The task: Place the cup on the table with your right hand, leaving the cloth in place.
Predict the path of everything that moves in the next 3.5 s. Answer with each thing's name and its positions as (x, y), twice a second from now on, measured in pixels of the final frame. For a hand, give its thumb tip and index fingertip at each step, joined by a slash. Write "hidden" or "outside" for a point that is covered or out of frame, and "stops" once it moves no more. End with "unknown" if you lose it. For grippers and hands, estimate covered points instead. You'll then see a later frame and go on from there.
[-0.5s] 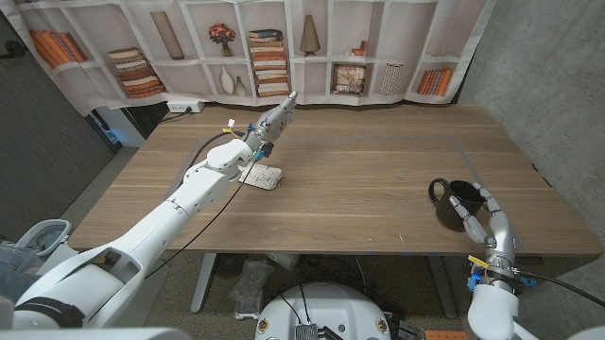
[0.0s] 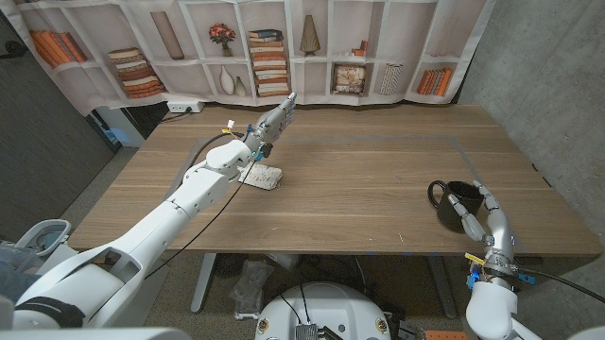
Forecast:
right robot hand: (450, 195)/(475, 181) (449, 199)/(478, 183) (448, 202)/(481, 185) (447, 204)/(484, 187) (445, 202)/(485, 185) (446, 199)/(486, 183) (449, 195)/(486, 179) (451, 191)/(487, 176)

